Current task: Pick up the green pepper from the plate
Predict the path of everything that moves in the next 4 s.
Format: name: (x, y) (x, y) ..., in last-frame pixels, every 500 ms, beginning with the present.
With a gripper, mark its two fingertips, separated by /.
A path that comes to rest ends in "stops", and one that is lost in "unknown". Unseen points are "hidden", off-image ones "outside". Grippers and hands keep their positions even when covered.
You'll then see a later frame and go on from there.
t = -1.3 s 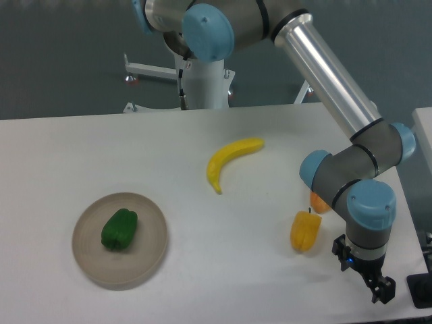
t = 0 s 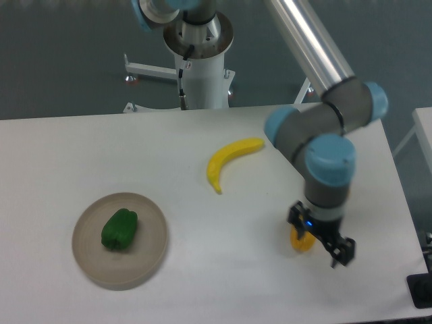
green pepper: (119, 229) (119, 229) (119, 229) (119, 229) (119, 229) (119, 229) (118, 230) (145, 231) (178, 232)
gripper: (333, 265)/(301, 239) (256, 227)/(222, 210) (189, 223)/(154, 211) (157, 222)/(122, 209) (143, 227)/(110, 212) (138, 230)/(105, 215) (128, 229)/(114, 223) (132, 232)/(118, 226) (205, 229)/(190, 222)

